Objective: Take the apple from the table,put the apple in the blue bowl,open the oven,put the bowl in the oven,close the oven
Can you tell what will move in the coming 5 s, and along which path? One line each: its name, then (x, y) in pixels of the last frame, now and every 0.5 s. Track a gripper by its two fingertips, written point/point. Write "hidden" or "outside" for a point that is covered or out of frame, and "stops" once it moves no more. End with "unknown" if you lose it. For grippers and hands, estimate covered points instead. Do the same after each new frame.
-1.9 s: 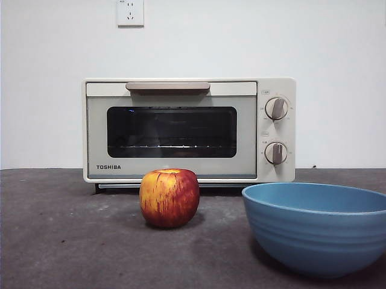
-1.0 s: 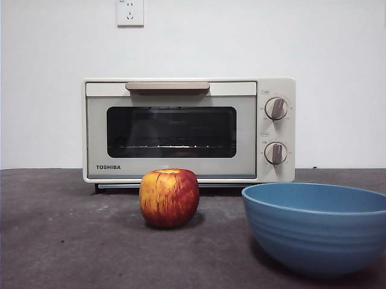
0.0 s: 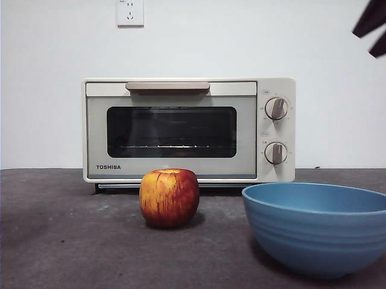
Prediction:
red and yellow apple: (169, 198) (169, 198) (169, 198) (169, 198) (172, 198) (206, 109) (276, 138) (303, 204) (313, 220) (320, 222) (320, 222)
left gripper: outside outside outside outside outside outside outside outside outside (37, 22)/(41, 16) (126, 52)/(128, 48)
right gripper: (356, 35)/(372, 55) (250, 57)/(287, 89) (156, 116)/(205, 135) (136, 181)/(190, 179) (145, 210)/(195, 198) (177, 118)/(230, 116) (244, 156)/(305, 137) (276, 225)/(335, 207) (278, 226)/(346, 208) (356, 99)/(384, 86) outside

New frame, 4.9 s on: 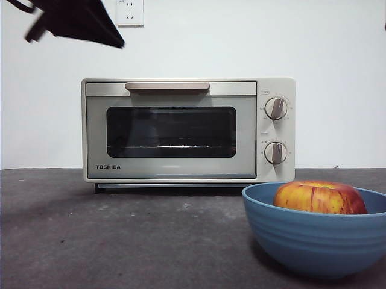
red and yellow apple: (320, 222) (320, 222) (320, 222) (320, 222) (320, 222) (323, 221) (293, 187) (237, 144) (191, 117) (194, 121) (193, 127)
blue bowl: (319, 229) (319, 229) (319, 229) (319, 229) (319, 229) (323, 228) (293, 195) (238, 151) (193, 122) (195, 125) (193, 132)
oven door with glass window: (171, 129) (171, 130) (168, 137) (164, 167) (162, 186) stops
left gripper: (122, 48)/(124, 43) (152, 83)/(155, 80) (175, 108)/(180, 104) (173, 101)/(178, 98) (110, 71)/(115, 67) (51, 82)/(57, 76) (38, 91)/(44, 86) (40, 90)/(46, 84) (43, 89)/(49, 83) (46, 88)/(52, 82) (45, 89)/(52, 83)
right gripper: outside outside (385, 149)/(385, 149) (374, 148)/(385, 151) (352, 177)/(385, 185) (359, 207)/(385, 210) (339, 184)/(354, 182) (279, 143)/(287, 144) (226, 118)/(229, 122) (226, 121)/(229, 125) (224, 126)/(227, 131)

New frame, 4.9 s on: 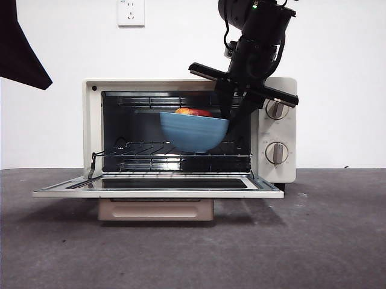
blue bowl: (194, 132) (191, 133) (189, 134) (189, 134) (189, 134) (189, 134) (191, 131) (193, 126) (191, 124) (191, 127) (191, 127)
oven door with glass window: (162, 188) (162, 188) (162, 188) (162, 188) (162, 188) (162, 188) (164, 180) (168, 158) (171, 131) stops
left gripper: (45, 89)/(52, 83) (45, 89)/(52, 83) (45, 88)/(52, 82) (38, 93)/(43, 87) (27, 135)/(32, 130) (40, 181)/(44, 176) (57, 195)/(62, 189) (76, 175)/(80, 170) (90, 129)/(93, 124) (70, 87)/(73, 83) (37, 48)/(41, 43)
right gripper: (224, 127)/(227, 132) (218, 120)/(227, 124) (217, 105)/(231, 109) (240, 52)/(255, 56) outside (333, 37)/(349, 44) (334, 32)/(350, 39) (335, 26)/(352, 33) (335, 24)/(352, 32) (304, 33)/(321, 41) (264, 40)/(277, 46)

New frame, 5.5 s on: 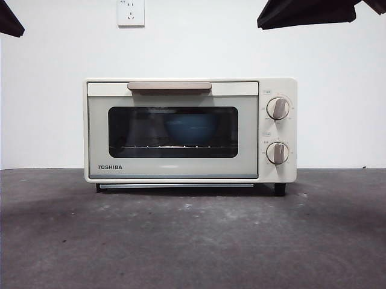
right gripper: (258, 25)/(263, 28) (258, 20)/(263, 23) (259, 20)/(264, 23) (259, 20)/(264, 23) (259, 20)/(264, 23) (259, 20)/(264, 23) (259, 20)/(264, 23) (264, 17)/(268, 20) (327, 16)/(331, 19) outside outside

